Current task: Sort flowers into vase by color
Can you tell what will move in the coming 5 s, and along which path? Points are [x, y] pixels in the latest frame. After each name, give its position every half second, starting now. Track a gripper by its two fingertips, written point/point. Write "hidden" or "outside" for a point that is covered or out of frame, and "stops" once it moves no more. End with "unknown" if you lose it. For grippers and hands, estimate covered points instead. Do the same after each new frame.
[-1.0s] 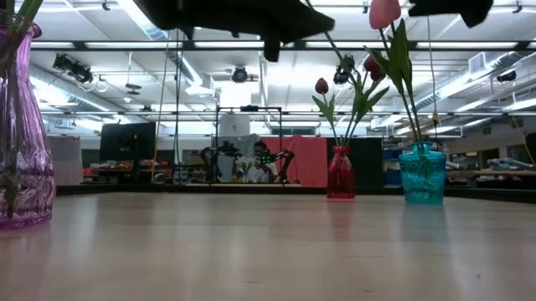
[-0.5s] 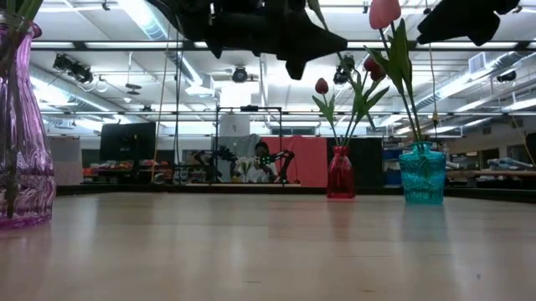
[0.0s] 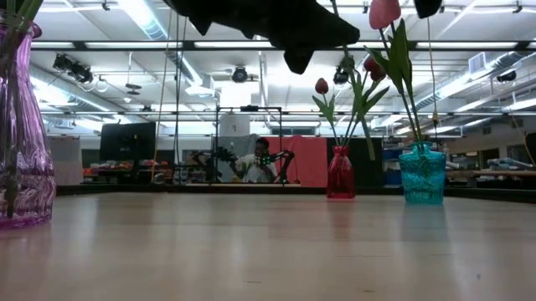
pink tulip with green stem: [346, 54] [351, 55] [383, 38] [404, 27] hidden [427, 27] [419, 61] [416, 88] [409, 100] [405, 103] [405, 103]
robot's left gripper: [356, 39]/[356, 38] [361, 32]/[361, 31] [344, 34]/[342, 14] [297, 34]/[295, 18] [254, 35]/[249, 19] [225, 39]/[219, 24] [199, 49]/[193, 34] [179, 63]/[172, 48] [168, 73]/[161, 57] [161, 79]/[157, 66] [161, 91]/[152, 76]
robot's right gripper: outside outside/[327, 7] outside outside outside [416, 18]/[416, 19] [409, 45]/[409, 46] [408, 81]/[410, 83] [417, 86]/[418, 94] [419, 84]/[417, 94] [419, 79]/[416, 89]

